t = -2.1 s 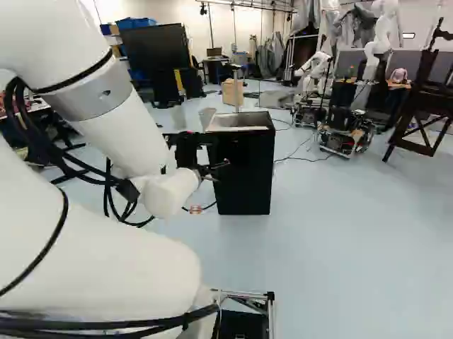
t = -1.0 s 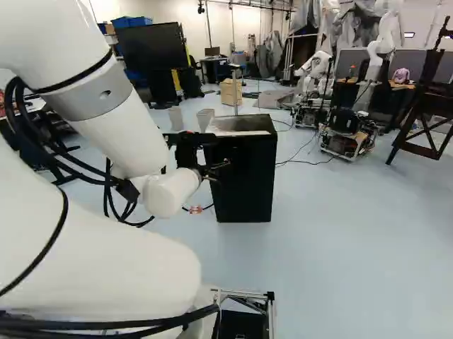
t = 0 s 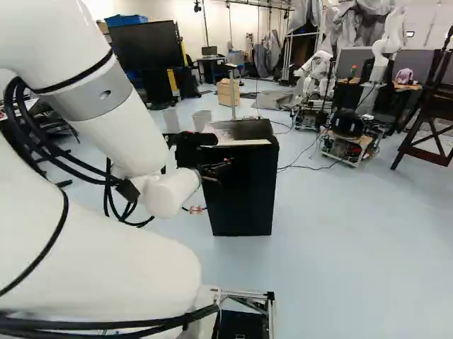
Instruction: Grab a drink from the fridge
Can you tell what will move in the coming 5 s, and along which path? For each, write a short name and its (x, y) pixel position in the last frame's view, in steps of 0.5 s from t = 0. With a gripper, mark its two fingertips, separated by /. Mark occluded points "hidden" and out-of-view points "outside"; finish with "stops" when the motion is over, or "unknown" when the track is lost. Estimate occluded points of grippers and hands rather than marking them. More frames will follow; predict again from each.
black gripper with orange fingertips: (194, 157)/(228, 162) (193, 156)/(226, 161) (189, 156)/(224, 161) (186, 155)/(220, 161) (184, 156)/(218, 164) (184, 158)/(215, 168) (183, 161)/(212, 174) (183, 166)/(209, 180) (179, 166)/(204, 181) (172, 164)/(196, 179) (164, 160)/(188, 174)

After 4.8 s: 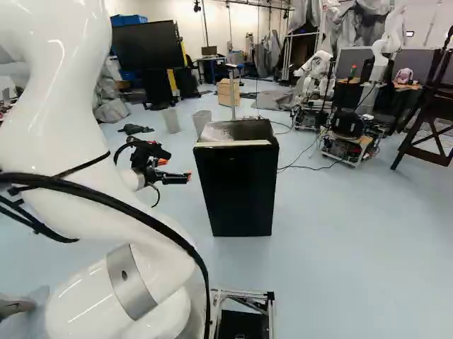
black gripper with orange fingertips: (167, 162)/(190, 176) (160, 158)/(183, 172) (158, 155)/(179, 168) (160, 151)/(179, 166) (166, 149)/(182, 165) (169, 149)/(185, 166) (172, 149)/(187, 167) (177, 148)/(191, 167) (181, 148)/(196, 165) stops

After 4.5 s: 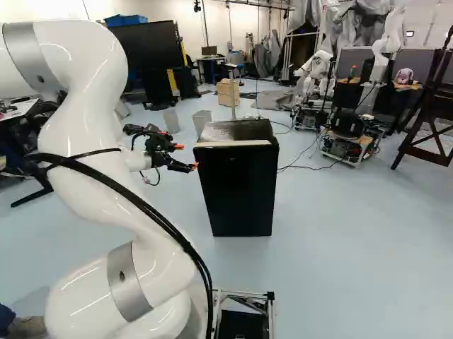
black gripper with orange fingertips: (183, 147)/(198, 165) (184, 148)/(199, 164) (184, 149)/(200, 163) (184, 150)/(200, 162) (186, 150)/(202, 162) (188, 150)/(203, 163) (190, 150)/(204, 164) (192, 150)/(206, 164) (195, 149)/(207, 163) stops

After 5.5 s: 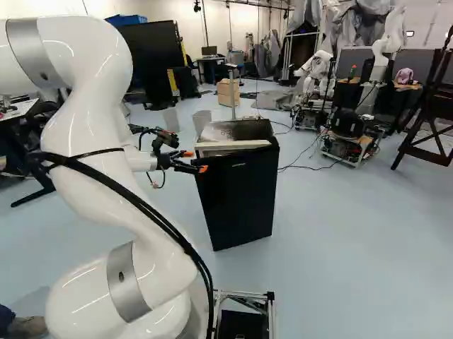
black mini fridge door: (239, 196) (239, 198) (239, 198) (239, 198) (239, 198) (239, 198) (239, 198) (239, 199) (240, 201) (242, 204) (245, 207)
black gripper with orange fingertips: (194, 154)/(207, 168) (193, 157)/(207, 170) (193, 158)/(207, 172) (193, 160)/(207, 173) (194, 161)/(207, 175) (195, 162)/(208, 177) (195, 163)/(208, 178) (197, 165)/(211, 180) (202, 168)/(215, 185) (207, 171)/(220, 190) (214, 177)/(226, 198)

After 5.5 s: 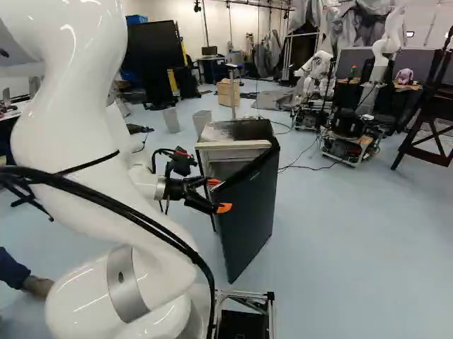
black mini fridge door: (248, 210) (253, 213) (258, 215) (264, 216) (271, 218) (280, 219) (288, 218) stops
black gripper with orange fingertips: (222, 182)/(232, 206) (231, 189)/(239, 215) (244, 190)/(247, 218) (257, 190)/(256, 218) (271, 190)/(266, 219) (285, 190)/(276, 219) (293, 190)/(281, 220) (285, 185)/(280, 213) (267, 176)/(275, 201) (251, 172)/(267, 190) (237, 170)/(257, 180)

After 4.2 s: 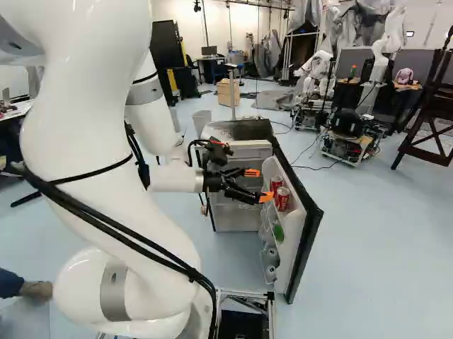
black gripper with orange fingertips: (260, 173)/(273, 196) (245, 171)/(263, 186) (231, 169)/(253, 177) (217, 174)/(241, 178) (211, 177)/(237, 180) (209, 178)/(235, 182) (211, 177)/(236, 182) (219, 176)/(242, 182) (232, 176)/(252, 186) (245, 180)/(261, 195) (252, 177)/(266, 194)

